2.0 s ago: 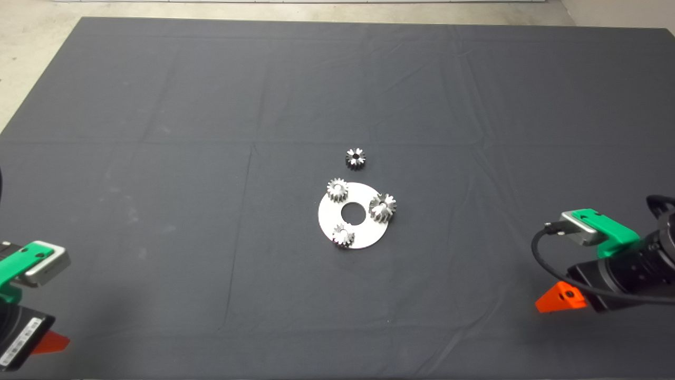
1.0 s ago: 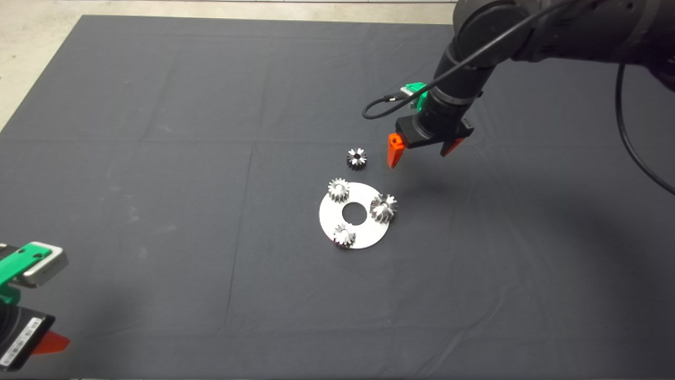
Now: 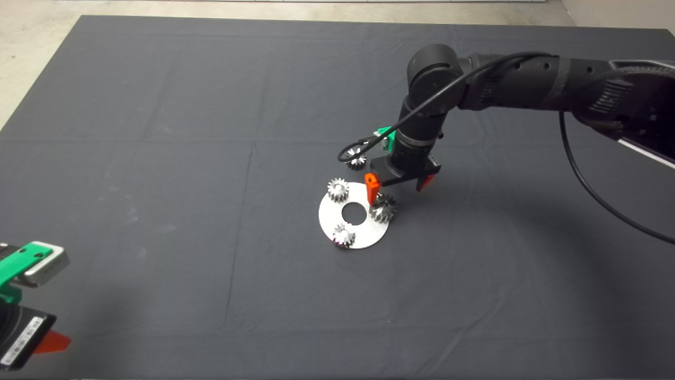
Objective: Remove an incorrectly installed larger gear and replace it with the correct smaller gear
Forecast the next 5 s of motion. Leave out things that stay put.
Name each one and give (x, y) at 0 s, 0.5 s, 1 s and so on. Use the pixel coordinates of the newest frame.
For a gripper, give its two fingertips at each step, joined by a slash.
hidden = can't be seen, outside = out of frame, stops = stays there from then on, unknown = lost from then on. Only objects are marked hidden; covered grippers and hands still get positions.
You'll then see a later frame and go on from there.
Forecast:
robot's right gripper: (375, 202)/(417, 191) (366, 208)/(408, 197) (359, 213)/(399, 202) (362, 212)/(396, 202) (366, 211)/(393, 203) (372, 214)/(395, 206) (374, 214)/(395, 207) stops

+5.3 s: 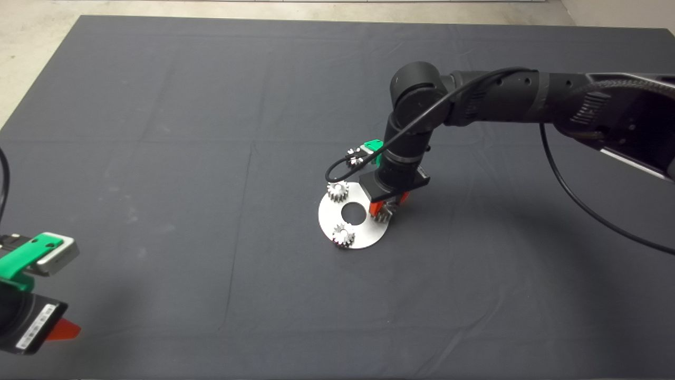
large metal gear: (384, 208) (387, 179) (432, 175) (490, 185) (532, 204) (529, 214) (525, 231) (521, 245) stops
robot's left gripper: (41, 322)/(73, 330) (48, 316)/(79, 323) (57, 310)/(88, 317) (66, 308)/(97, 315) stops
robot's right gripper: (378, 212)/(394, 206) (379, 178)/(394, 173) (397, 173)/(413, 169) (507, 180)/(524, 179) (527, 203)/(544, 201) (528, 206)/(549, 204) (523, 208)/(549, 205) (495, 199)/(521, 194) (448, 122)/(473, 119) (401, 71)/(428, 69) (373, 138)/(402, 135)

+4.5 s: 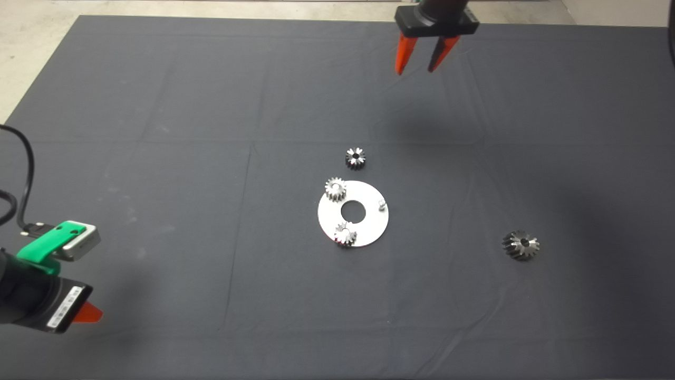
robot's right gripper: (404, 70)/(431, 69) (374, 136)/(403, 133) (360, 159)/(393, 153) (360, 162)/(395, 152) (359, 175)/(390, 161) (353, 179)/(384, 163) (354, 174)/(385, 158) (350, 172)/(380, 157) (346, 161)/(377, 147) (343, 162)/(374, 148) (340, 165)/(367, 151)

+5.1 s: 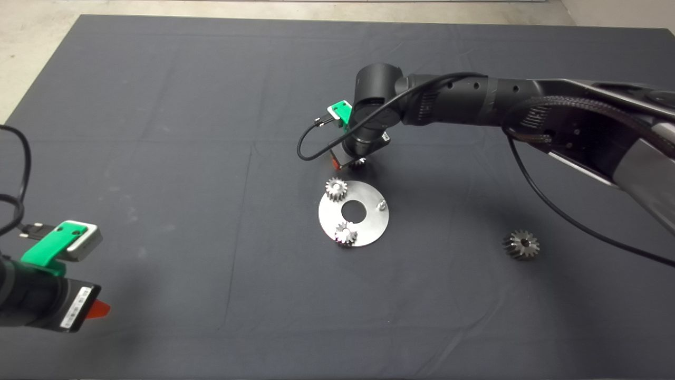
small metal gear: (356, 158) (356, 158) (356, 158) (356, 158) (359, 158) (364, 136) (382, 132) (408, 160) (391, 197) (391, 204) (390, 210)
robot's right gripper: (339, 165)/(366, 152) (342, 163)/(366, 151) (346, 161)/(363, 152) (348, 160)/(363, 152) (353, 160)/(366, 154) (355, 127)/(369, 120) (373, 132)/(389, 128) (399, 157)/(416, 152) (385, 194)/(400, 187) (385, 199)/(399, 192) (383, 207)/(397, 199)

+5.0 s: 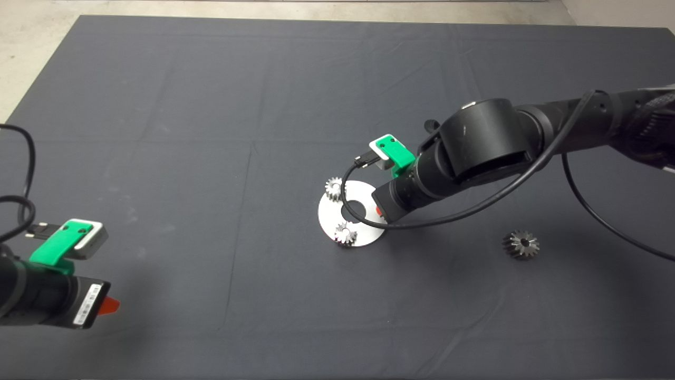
small metal gear: (390, 210) (391, 203) (389, 200) (387, 198) (384, 199) stops
robot's left gripper: (81, 300)/(113, 303) (82, 302)/(114, 305) (82, 302)/(114, 305) (81, 299)/(113, 303) (82, 300)/(114, 304) (82, 300)/(114, 303) (82, 299)/(114, 303) (82, 299)/(114, 302) (82, 310)/(114, 313) (83, 308)/(115, 311) (85, 314)/(117, 317)
robot's right gripper: (383, 207)/(397, 199) (386, 200)/(400, 193) (386, 194)/(399, 188) (381, 192)/(395, 186) (379, 198)/(392, 191) (378, 201)/(391, 194) (377, 199)/(390, 192) (378, 197)/(391, 190) (378, 198)/(391, 191) (379, 201)/(393, 195) (379, 206)/(393, 199)

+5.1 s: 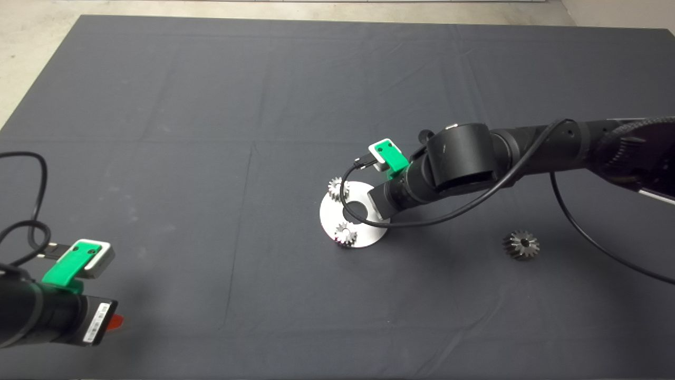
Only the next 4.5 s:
robot's left gripper: (86, 316)/(117, 319) (89, 314)/(120, 317) (89, 314)/(120, 317) (89, 313)/(120, 317) (85, 316)/(117, 320) (93, 328)/(124, 335) (25, 350)/(64, 349) outside/(29, 350) outside outside
robot's right gripper: (379, 206)/(393, 200) (378, 207)/(393, 200) (378, 215)/(395, 207) (376, 217)/(395, 207) (397, 143)/(429, 128) (478, 130)/(524, 108) outside outside outside outside

